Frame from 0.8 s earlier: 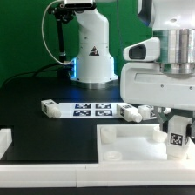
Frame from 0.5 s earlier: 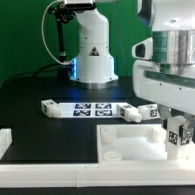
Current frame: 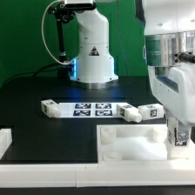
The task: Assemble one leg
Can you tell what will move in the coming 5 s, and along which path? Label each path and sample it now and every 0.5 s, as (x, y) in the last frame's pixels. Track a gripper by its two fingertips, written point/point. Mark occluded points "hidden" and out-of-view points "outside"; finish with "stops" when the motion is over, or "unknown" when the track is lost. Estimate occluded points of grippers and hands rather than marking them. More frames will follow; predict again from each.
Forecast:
gripper: (175, 130)/(182, 138) (162, 130)/(193, 139) (162, 131)/outside (172, 132)/(188, 135) (177, 132)/(185, 138) (181, 131)/(183, 140) (173, 132)/outside (159, 135)/outside (169, 136)/(186, 138) (170, 135)/(181, 141) (175, 133)/(176, 140)

